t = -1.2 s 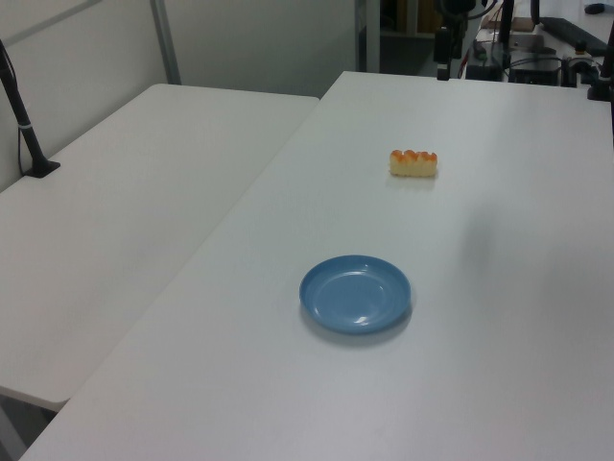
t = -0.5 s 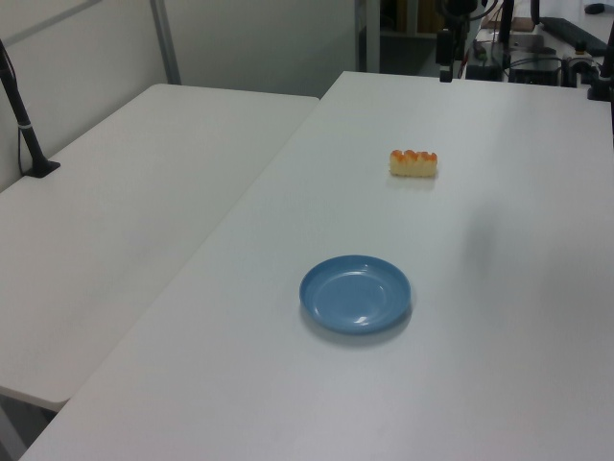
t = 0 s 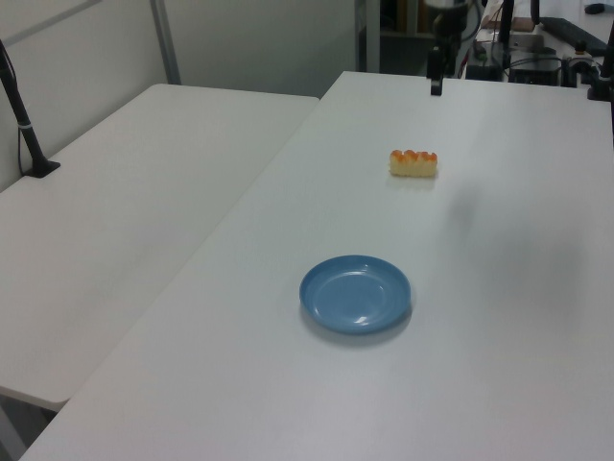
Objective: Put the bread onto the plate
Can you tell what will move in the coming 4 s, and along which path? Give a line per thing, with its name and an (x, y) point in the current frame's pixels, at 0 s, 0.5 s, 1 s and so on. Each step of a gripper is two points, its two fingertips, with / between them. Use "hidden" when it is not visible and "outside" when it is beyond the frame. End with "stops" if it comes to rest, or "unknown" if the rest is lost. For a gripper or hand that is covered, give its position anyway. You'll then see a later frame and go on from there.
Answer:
bread loaf: (413, 163) (413, 163) (413, 164) (400, 170) (373, 195) (361, 250) (359, 281) (352, 289) (351, 289)
gripper: (450, 74)/(438, 94) (427, 136)/(415, 155) (423, 153)/(413, 173) (405, 170)/(402, 177) (371, 203)/(367, 210) (358, 253)/(354, 262) (362, 280)/(354, 299) (357, 263)/(343, 295) (383, 153)/(368, 180)

